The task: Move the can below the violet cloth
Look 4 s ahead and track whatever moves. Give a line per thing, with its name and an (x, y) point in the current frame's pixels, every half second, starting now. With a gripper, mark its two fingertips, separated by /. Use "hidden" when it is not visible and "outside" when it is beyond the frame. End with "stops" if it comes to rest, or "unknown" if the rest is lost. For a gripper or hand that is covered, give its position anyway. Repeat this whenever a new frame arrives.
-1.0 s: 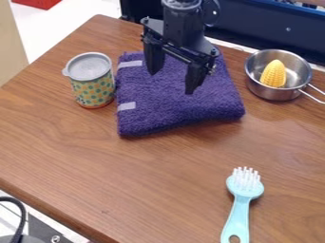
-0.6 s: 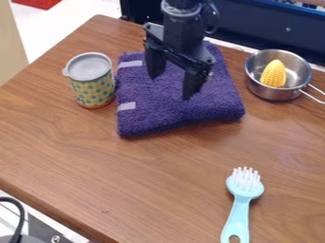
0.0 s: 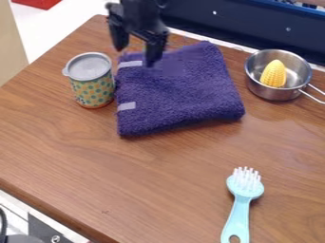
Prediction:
green dotted can with gray lid: (91, 80) (91, 80) (90, 82) (90, 90) (91, 110) (90, 133) (92, 148) (93, 153) (94, 158)
black robot gripper: (119, 50)/(150, 66) (103, 53)/(132, 67) (94, 59)/(123, 72) (88, 71)/(119, 82) (88, 90)/(121, 102) (91, 113)/(124, 127) (100, 122)/(135, 138) (119, 117)/(153, 135) (137, 111)/(172, 131)

